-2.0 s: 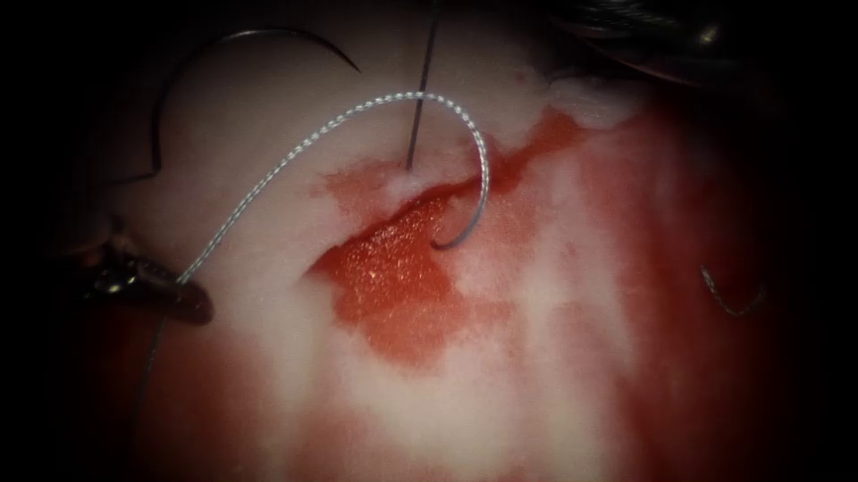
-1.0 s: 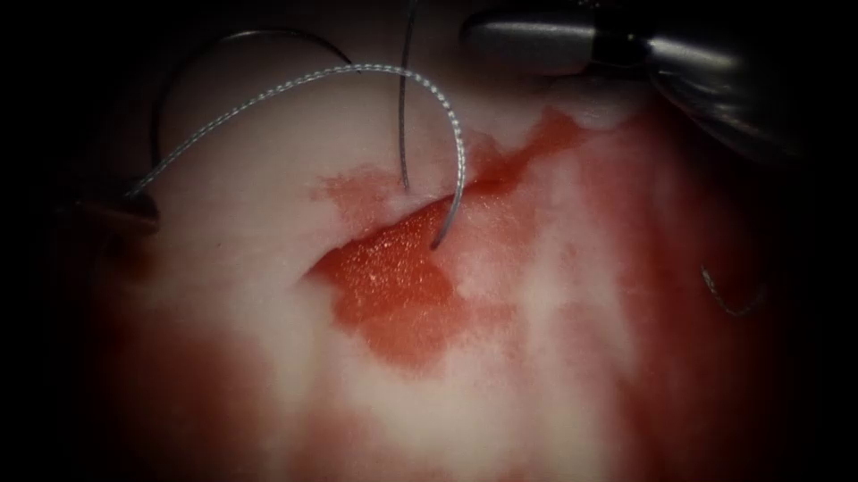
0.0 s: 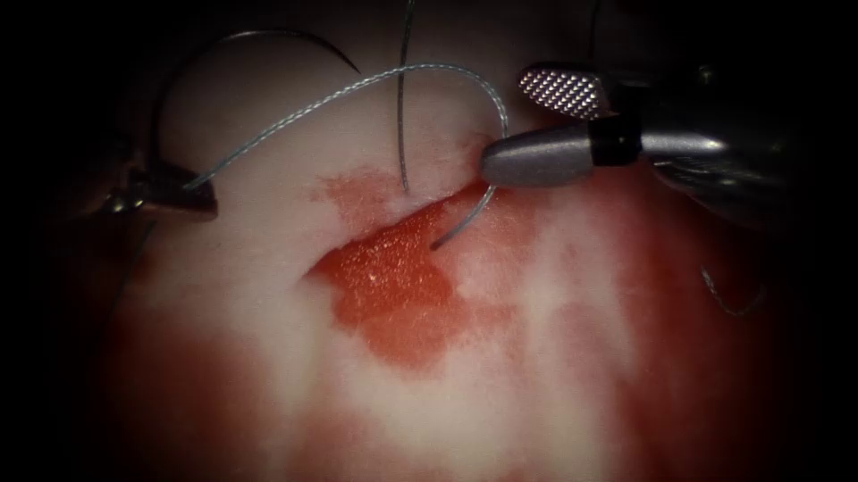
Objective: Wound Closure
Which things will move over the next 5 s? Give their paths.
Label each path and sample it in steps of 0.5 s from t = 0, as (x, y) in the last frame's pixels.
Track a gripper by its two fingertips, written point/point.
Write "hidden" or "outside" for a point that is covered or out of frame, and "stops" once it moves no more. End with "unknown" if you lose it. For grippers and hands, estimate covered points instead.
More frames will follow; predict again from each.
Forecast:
braided blue suture thread: (342, 100) (342, 98) (335, 93) (335, 91) (335, 89) (337, 83) (349, 80) (369, 80) (355, 134) (342, 194) (332, 187)
left gripper: (214, 214)/(212, 201) (216, 220)/(214, 207) (203, 337)/(170, 130) (167, 382)/(143, 227) (148, 334)/(149, 321) (158, 284)/(160, 272) (150, 145)/(152, 134) (157, 155)/(158, 143) (272, 254)/(273, 245) (326, 367)/(330, 356) (255, 218)/(258, 208)
right gripper: (481, 165)/(519, 79) (475, 120)/(493, 81) (478, 97)/(489, 79) (497, 92)/(508, 73) (501, 93)/(512, 70) (502, 83)/(516, 55) (519, 31)/(527, 16) (397, 146)/(402, 130) (323, 163)/(328, 147) (249, 78)/(255, 63) (267, 175)/(266, 155)

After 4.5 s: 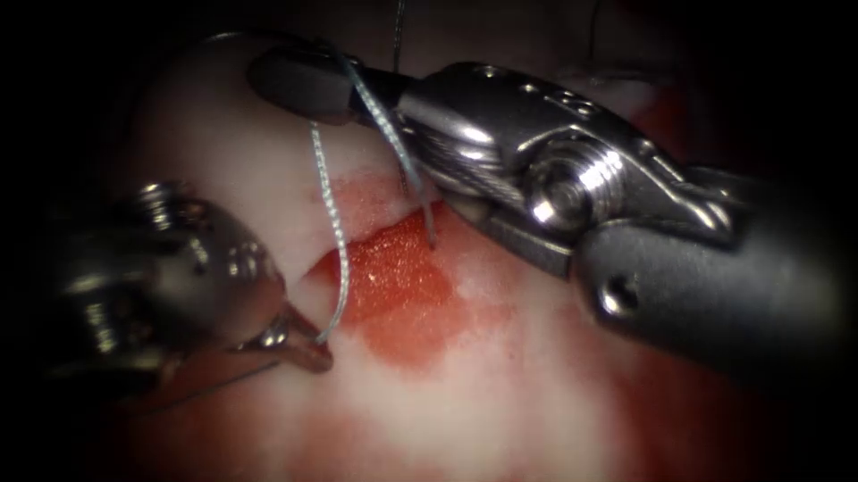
braided blue suture thread: (342, 194) (332, 187) (322, 181) (374, 133) (367, 162) (358, 190) (349, 167) (342, 181) (359, 187) (371, 184) (364, 172)
left gripper: (326, 367)/(330, 356) (255, 218)/(258, 208) (184, 70)/(186, 59) (249, 170)/(249, 157) (256, 277)/(257, 266) (293, 324)/(295, 312) (221, 150)/(221, 137) (282, 125)/(283, 111) (334, 190)/(336, 180) (328, 233)/(331, 222) (332, 273)/(335, 264)
right gripper: (249, 78)/(255, 63) (267, 175)/(266, 155) (286, 272)/(277, 248) (250, 239)/(247, 220) (274, 159)/(272, 142) (241, 136)/(244, 105) (299, 238)/(296, 126) (277, 260)/(271, 214) (258, 269)/(251, 235) (278, 250)/(273, 222) (274, 187)/(273, 173)

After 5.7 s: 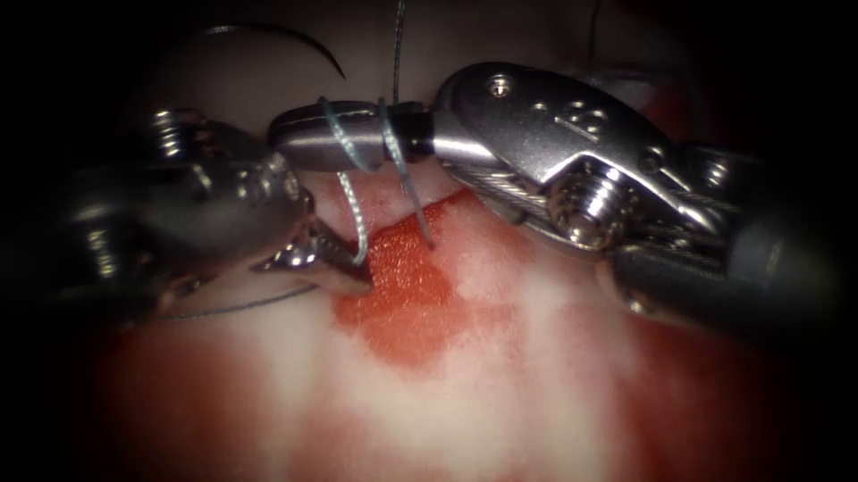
braided blue suture thread: (357, 174) (365, 181) (362, 187) (358, 188) (343, 191) (343, 191) (363, 193) (377, 194) (370, 191) stops
left gripper: (367, 291)/(370, 280) (383, 297)/(386, 285) (370, 273)/(373, 263) (365, 286)/(368, 276) (363, 289)/(365, 279) (360, 290)/(363, 281) (341, 287)/(344, 277) (306, 272)/(308, 261) (256, 230)/(258, 219) (229, 195)/(232, 184) (232, 193)/(235, 182)
right gripper: (269, 143)/(271, 130) (286, 133)/(291, 116) (303, 156)/(310, 141) (300, 165)/(306, 145) (286, 186)/(292, 131) (270, 177)/(276, 148) (293, 175)/(323, 129) (312, 182)/(361, 116) (319, 186)/(369, 124) (332, 182)/(385, 124) (338, 184)/(394, 128)

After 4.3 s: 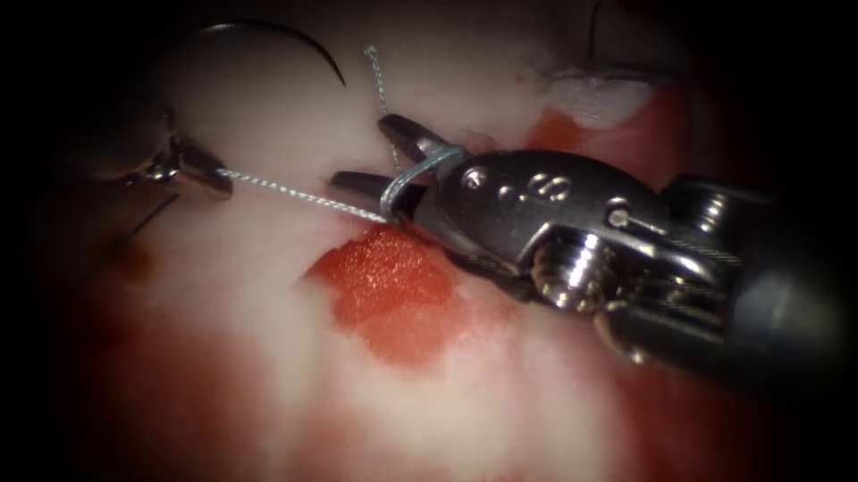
braided blue suture thread: (362, 187) (363, 190) (364, 194) (361, 189) (356, 182) (359, 181) (367, 181) (328, 154) (322, 141) (355, 167) (375, 181)
curved metal suture needle: (228, 55) (228, 55) (228, 55) (228, 55) (228, 55) (228, 55) (228, 55) (232, 51) (243, 42) (249, 36) (251, 32)
left gripper: (228, 195)/(231, 185) (231, 194)/(234, 183) (234, 192)/(237, 181) (239, 194)/(242, 183) (244, 196)/(247, 186) (245, 189)/(248, 178) (244, 170)/(247, 159) (247, 84)/(248, 72) (324, 24)/(326, 15) (345, 32)/(347, 21) (338, 29)/(342, 19)
right gripper: (330, 181)/(381, 122) (336, 183)/(390, 126) (342, 186)/(400, 130) (349, 171)/(391, 132) (356, 151)/(377, 132) (370, 153)/(384, 138) (391, 166)/(404, 150) (416, 234)/(421, 217) (422, 257)/(426, 237) (466, 345)/(468, 321) (485, 410)/(479, 387)

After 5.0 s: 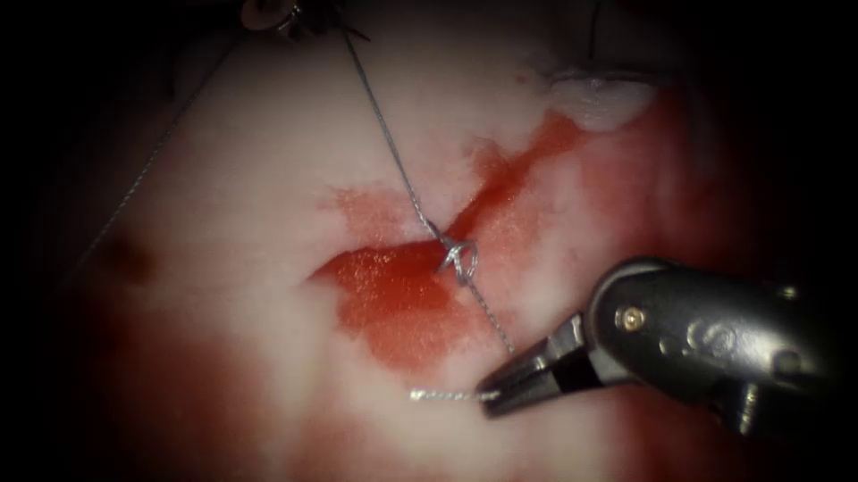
braided blue suture thread: (375, 181) (379, 191) (382, 201) (389, 201) (395, 201) (395, 201) (395, 201) (399, 208) (402, 214) stops
left gripper: (338, 29)/(342, 19) (343, 26)/(347, 16) (349, 23)/(353, 13) (362, 23)/(365, 13) (371, 5)/(375, 0) (372, 4)/(376, 0) (370, 4)/(374, 0) (311, 54)/(308, 42) (245, 98)/(240, 86) (251, 79)/(247, 67) (256, 77)/(252, 65)
right gripper: (485, 410)/(479, 387) (482, 446)/(477, 434) (479, 480)/(476, 480) (475, 480)/(472, 480) (477, 480)/(475, 480) (476, 480)/(474, 480) (483, 480)/(480, 480) (477, 398)/(479, 390) (547, 315)/(551, 291) (486, 235)/(492, 217) (422, 208)/(428, 190)

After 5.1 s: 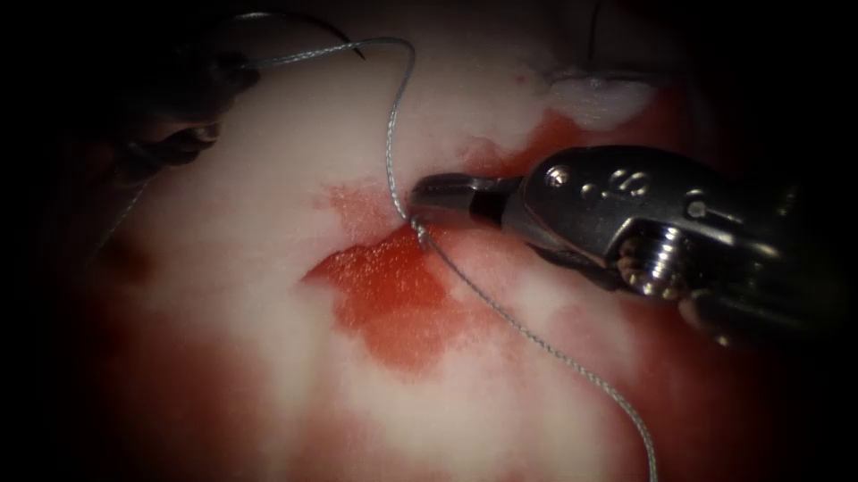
braided blue suture thread: (404, 214) (395, 214) (390, 213) (389, 210) (387, 209) (387, 213) (389, 212) (390, 209) (388, 209) (380, 214) (372, 219)
left gripper: (257, 78)/(253, 66) (256, 81)/(252, 70) (255, 83)/(251, 72) (255, 83)/(251, 72) (257, 83)/(253, 73) (261, 84)/(257, 73) (259, 78)/(255, 67) (256, 70)/(251, 60) (256, 73)/(247, 59) (259, 90)/(240, 71) (262, 108)/(233, 82)
right gripper: (409, 205)/(416, 187) (408, 269)/(410, 251) (405, 306)/(404, 288) (420, 285)/(420, 268) (438, 256)/(442, 241) (414, 251)/(417, 236) (437, 271)/(457, 236) (472, 297)/(514, 236) (486, 314)/(543, 240) (468, 320)/(530, 250) (450, 326)/(516, 260)

